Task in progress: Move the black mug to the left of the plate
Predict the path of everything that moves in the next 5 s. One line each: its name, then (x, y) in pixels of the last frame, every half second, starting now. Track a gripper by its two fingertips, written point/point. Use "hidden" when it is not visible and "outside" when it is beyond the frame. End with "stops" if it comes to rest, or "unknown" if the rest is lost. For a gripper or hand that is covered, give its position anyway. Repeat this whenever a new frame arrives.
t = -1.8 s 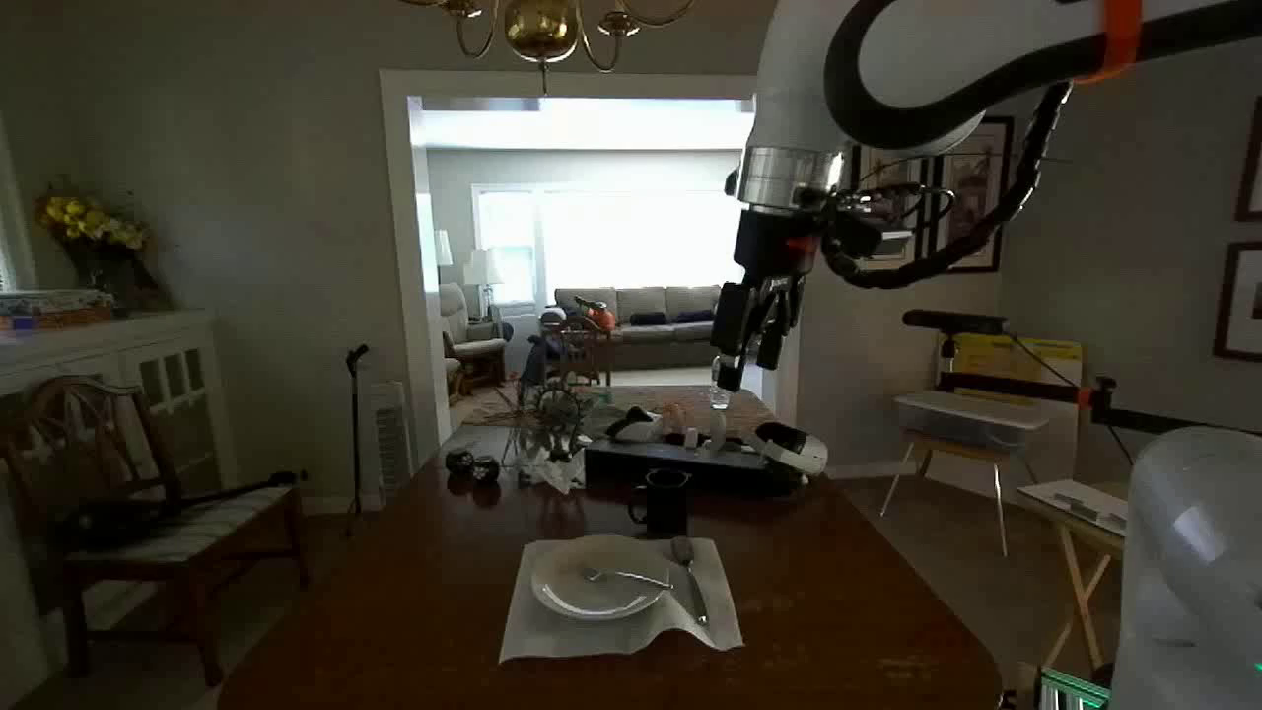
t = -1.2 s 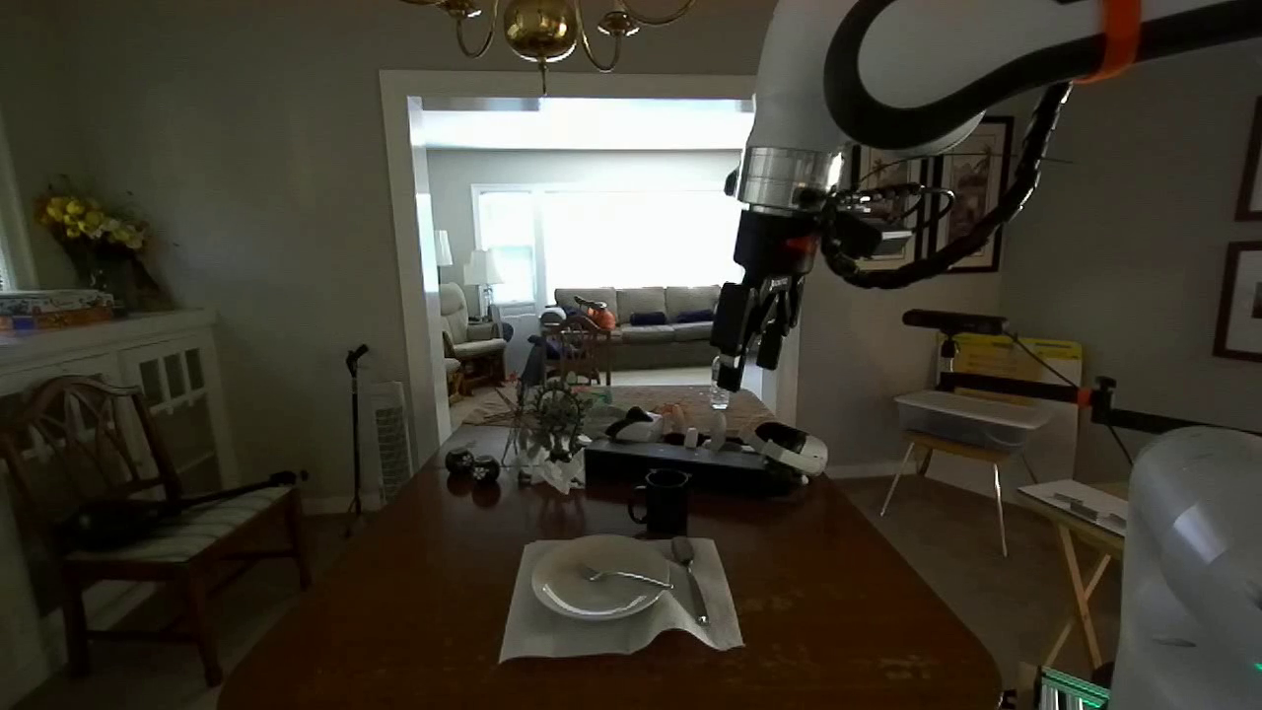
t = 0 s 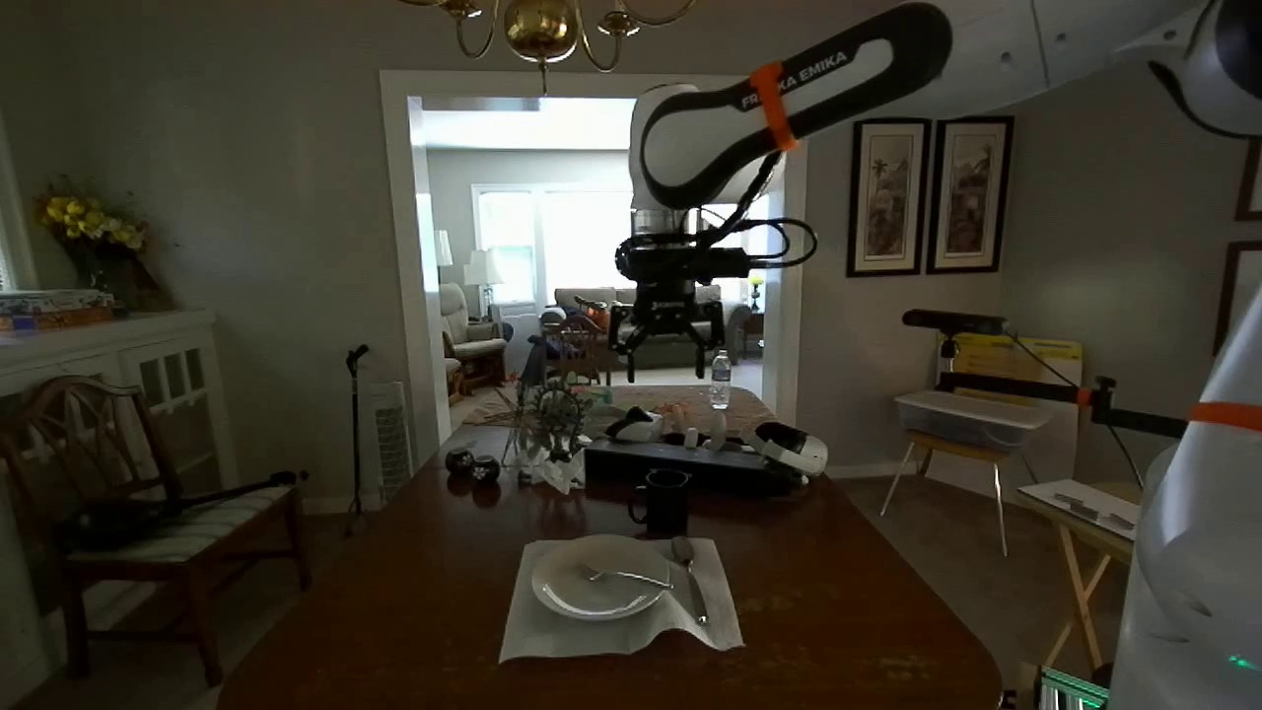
gripper: (699, 377)/(636, 381) (686, 372)/(628, 374) (686, 372)/(630, 373) (672, 379)/(622, 376) (639, 410)/(608, 396) (629, 429)/(611, 410) (624, 442)/(609, 423) (629, 449)/(615, 429) (635, 463)/(623, 442) (636, 493)/(623, 470) (637, 497)/(624, 473)

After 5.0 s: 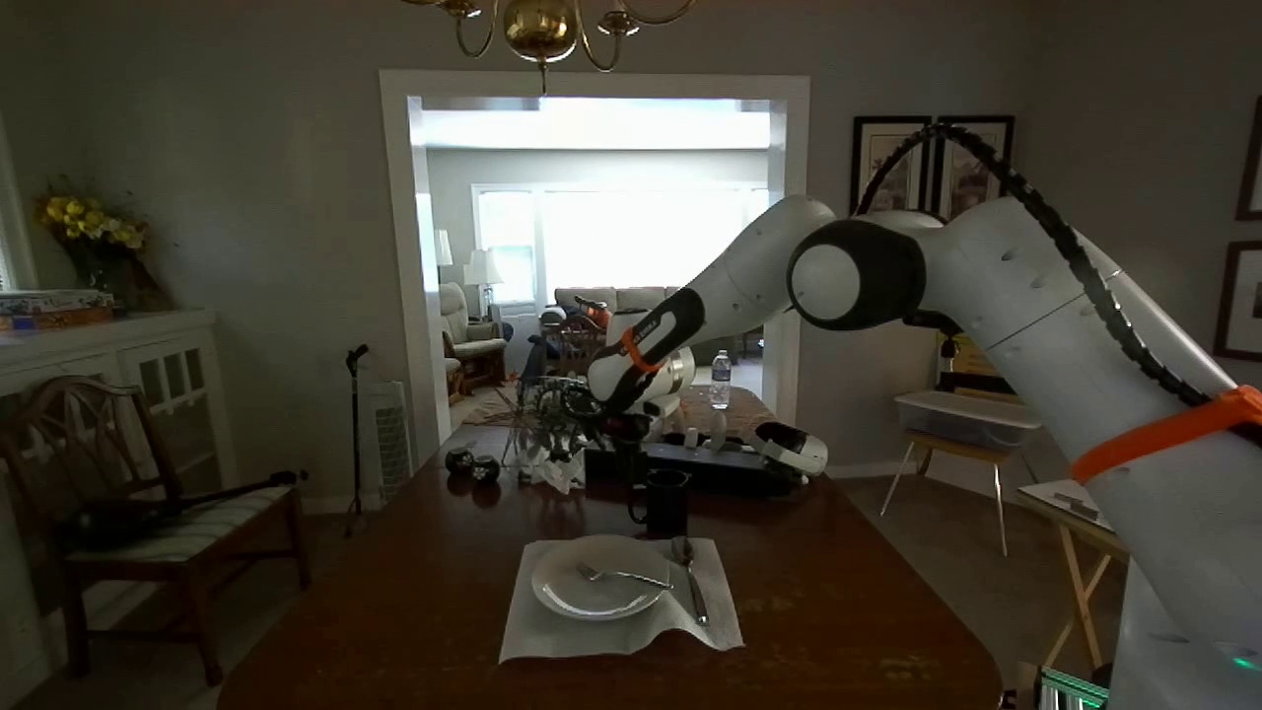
black mug: (665, 503) (665, 503) (665, 503) (665, 503) (665, 503) (661, 503) (659, 501) (636, 486) (615, 475) (585, 468) (544, 477)
gripper: (637, 497)/(624, 473) (644, 499)/(629, 478) (647, 508)/(632, 486) (642, 508)/(633, 493) (644, 500)/(636, 488) (640, 496)/(637, 491) (638, 496)/(635, 490) (622, 485)/(618, 480) (603, 477)/(597, 472) (577, 466)/(569, 462) (540, 481)/(530, 478)

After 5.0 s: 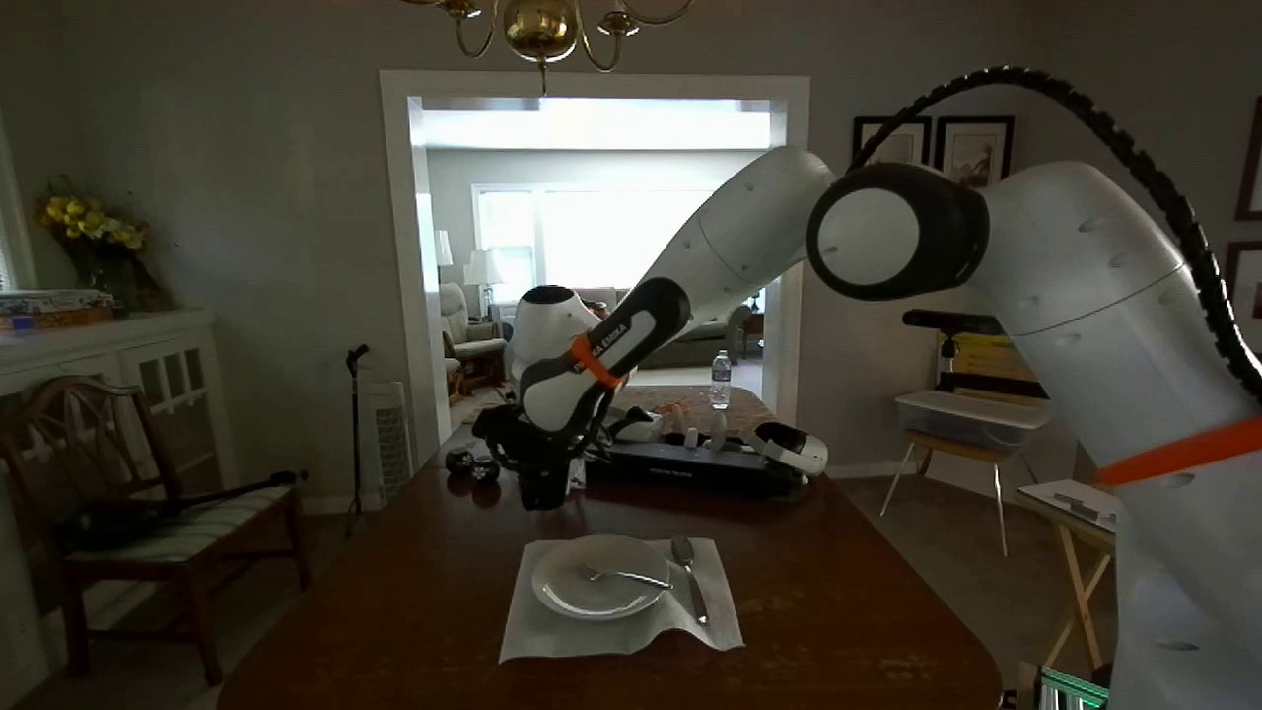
black mug: (544, 477) (521, 487) (498, 497) (453, 516) (424, 541) (429, 559) (430, 570) (431, 581) (435, 594) (441, 607) (442, 609)
gripper: (540, 481)/(530, 478) (517, 502)/(505, 501) (518, 503)/(507, 502) (465, 512)/(452, 512) (441, 540)/(428, 544) (455, 553)/(444, 559) (458, 572)/(449, 579) (465, 575)/(456, 582) (465, 582)/(456, 590) (473, 598)/(464, 606) (472, 599)/(463, 607)

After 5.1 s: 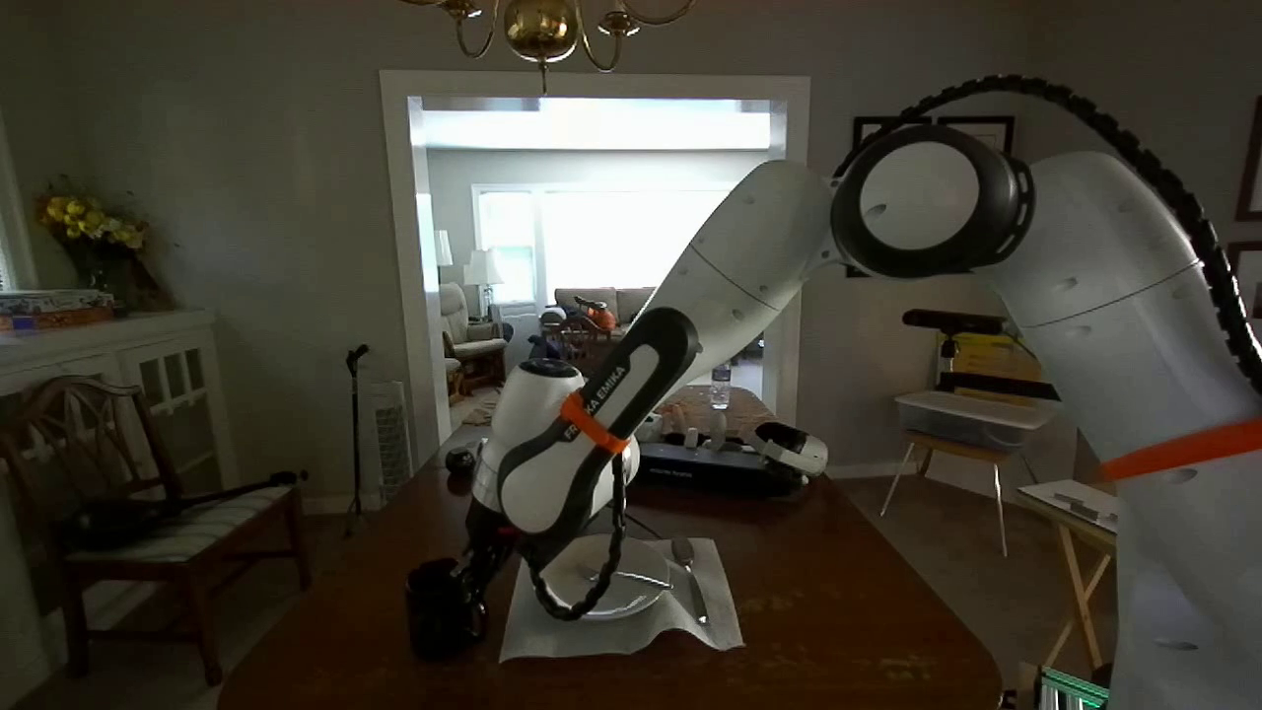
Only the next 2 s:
gripper: (473, 600)/(464, 608) (476, 605)/(467, 613) (481, 592)/(458, 612) (507, 567)/(462, 603) (547, 507)/(491, 531)

